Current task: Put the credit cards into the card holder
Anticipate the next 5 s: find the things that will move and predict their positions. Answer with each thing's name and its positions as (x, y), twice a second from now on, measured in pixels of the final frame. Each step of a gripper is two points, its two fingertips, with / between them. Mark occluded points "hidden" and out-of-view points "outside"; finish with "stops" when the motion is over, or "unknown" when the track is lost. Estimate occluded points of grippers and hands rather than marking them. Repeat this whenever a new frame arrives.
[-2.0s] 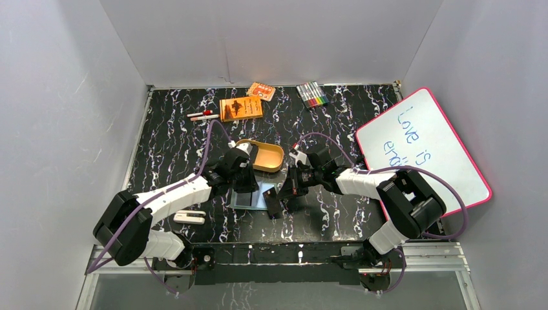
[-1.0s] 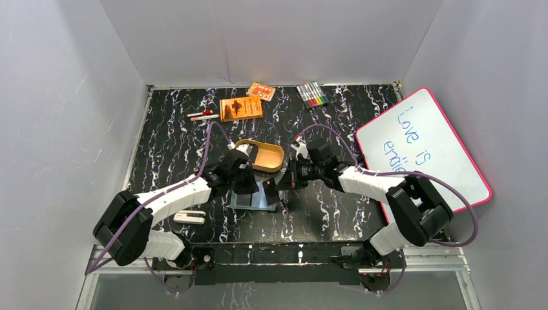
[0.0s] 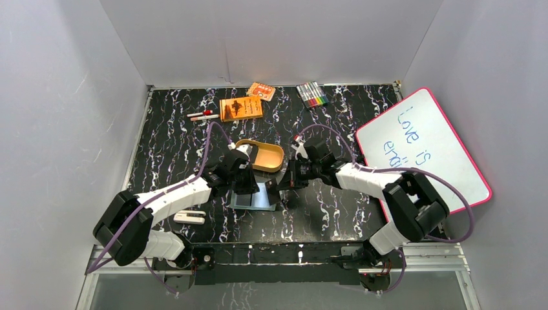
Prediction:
black credit card: (272, 192) (277, 199) (277, 199) (277, 199) (277, 200) stops
robot's left gripper: (257, 189)/(259, 189) (256, 191)/(257, 190) (256, 191)/(257, 191) (255, 192)/(256, 192) (255, 192)/(256, 192) (255, 193)/(256, 192) (255, 192)/(256, 192) (255, 192)/(256, 192) (254, 195)/(255, 194) (248, 197)/(259, 197) (257, 200)/(263, 201)
robot's right gripper: (277, 188)/(277, 188) (283, 197)/(283, 197) (283, 195)/(283, 195) (283, 195)/(283, 195) (282, 197)/(282, 197) stops

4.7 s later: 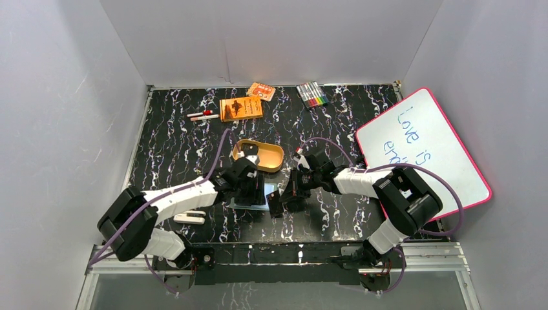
black credit card: (275, 204) (275, 203) (275, 202) (275, 203) (273, 207) (271, 209) (262, 201) (256, 195) (259, 195) (263, 196) (267, 196)
robot's left gripper: (251, 201)/(264, 202) (257, 200)/(259, 200) (253, 197)/(255, 197) (253, 196)/(255, 196) (252, 195)/(253, 195) (251, 195)/(253, 194) (250, 196)/(252, 195) (233, 189)/(249, 187) (219, 188)/(235, 182) (226, 196)/(238, 190) (238, 202)/(242, 199)
robot's right gripper: (280, 200)/(280, 200) (280, 200)/(280, 200) (281, 194)/(281, 194) (281, 198)/(281, 198) (279, 201)/(279, 201) (277, 204)/(277, 204) (271, 200)/(271, 200) (256, 190)/(256, 190) (256, 188)/(256, 188) (268, 192)/(268, 192) (272, 191)/(272, 191)

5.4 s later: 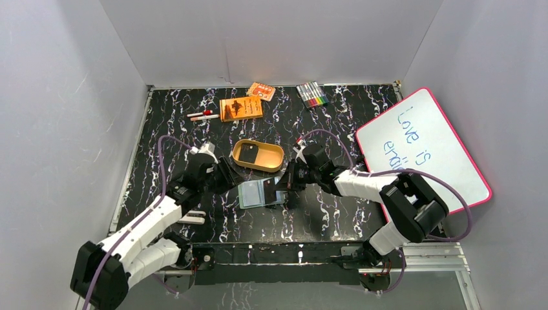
robot's left gripper: (236, 184)/(244, 179) (241, 194)/(244, 193) (239, 198)/(241, 197) stops

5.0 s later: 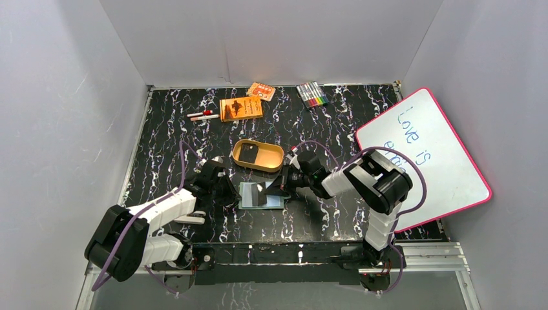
robot's left gripper: (239, 198)/(241, 197) (240, 198)/(241, 197) (240, 198)/(241, 197) (240, 199)/(241, 198) (232, 195)/(241, 191) (218, 186)/(233, 178) stops
robot's right gripper: (265, 191)/(265, 191) (262, 193)/(262, 193) (259, 193)/(263, 195) (254, 194)/(259, 196) (258, 185)/(268, 187) (256, 151)/(267, 154) (255, 154)/(265, 158) (253, 154)/(260, 157) (253, 154)/(256, 156) (256, 154)/(256, 154) (256, 151)/(256, 151)

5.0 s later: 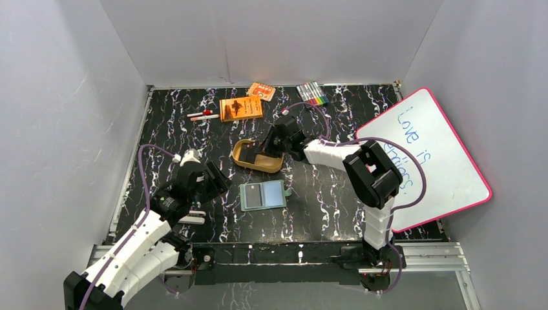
black credit card: (251, 152) (251, 152) (251, 149) (252, 147) (251, 146) (259, 161) (264, 169) (266, 170) (267, 170) (268, 167) (268, 165)
robot's left gripper: (217, 190)/(231, 181) (214, 189)/(228, 180) (211, 185)/(225, 176) (211, 184)/(225, 175) (210, 183)/(225, 174) (219, 165)/(231, 159) (247, 161)/(251, 165) (254, 169)/(255, 172) (255, 170)/(256, 172) (257, 169)/(259, 171) (261, 170)/(261, 172)
robot's right gripper: (256, 151)/(256, 151) (258, 150)/(258, 150) (259, 144)/(259, 144) (259, 143)/(259, 143) (257, 144)/(257, 144) (266, 159)/(266, 159) (271, 166)/(271, 166) (273, 167)/(273, 167) (274, 166)/(274, 166) (275, 164)/(275, 164) (274, 160)/(274, 160)

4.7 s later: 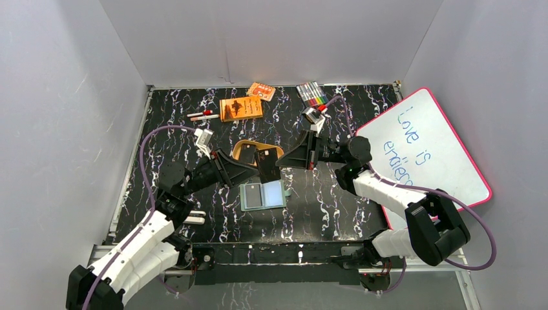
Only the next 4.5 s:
black credit card: (268, 165) (269, 164) (268, 165) (267, 168) (268, 170) (267, 167) (265, 155) (265, 146) (265, 148) (265, 152)
robot's left gripper: (259, 168)/(260, 170) (261, 171)/(262, 172) (255, 168)/(258, 171) (249, 161)/(253, 165) (255, 158)/(255, 159) (254, 159)/(254, 160) (253, 145)/(254, 144) (251, 137)/(252, 137) (251, 140)/(252, 140) (252, 147)/(252, 146)
robot's right gripper: (274, 162)/(274, 162) (273, 159)/(273, 159) (272, 160)/(272, 160) (273, 163)/(273, 163) (273, 164)/(273, 164) (274, 165)/(274, 165) (272, 150)/(272, 150) (270, 140)/(270, 140) (270, 144)/(270, 144) (270, 149)/(270, 149)

